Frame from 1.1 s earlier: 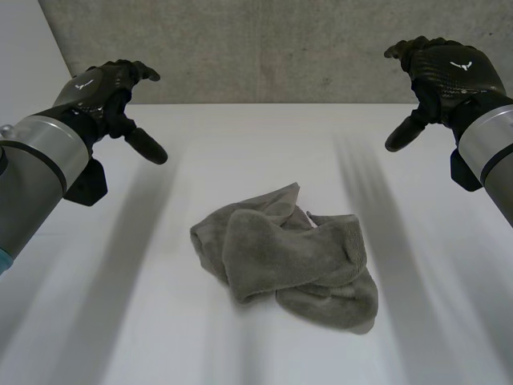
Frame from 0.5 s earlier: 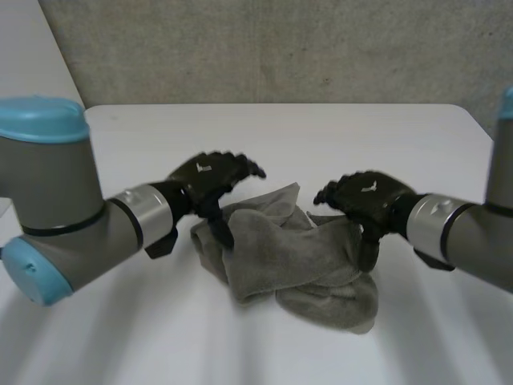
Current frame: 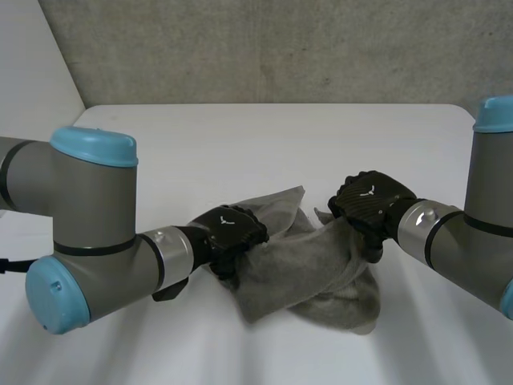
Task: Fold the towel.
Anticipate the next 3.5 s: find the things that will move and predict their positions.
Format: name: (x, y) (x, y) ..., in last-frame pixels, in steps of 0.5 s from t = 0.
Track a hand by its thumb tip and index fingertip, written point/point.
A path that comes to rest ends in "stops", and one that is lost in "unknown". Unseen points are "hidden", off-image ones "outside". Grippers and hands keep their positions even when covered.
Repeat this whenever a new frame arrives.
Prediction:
gray towel: (291, 260) (276, 184) (247, 171) (238, 205) (241, 219) (242, 228) stops
left hand: (233, 282)/(265, 238) (190, 158)/(207, 130) (163, 182)/(174, 148) (160, 264)/(174, 215) (159, 288)/(175, 226) (157, 300)/(174, 230) (153, 294)/(170, 225) (150, 288)/(165, 219)
right hand: (372, 258)/(334, 213) (374, 127)/(349, 99) (375, 148)/(351, 112) (378, 240)/(349, 194) (378, 266)/(350, 218) (380, 278)/(354, 234) (384, 267)/(363, 236) (388, 256)/(372, 238)

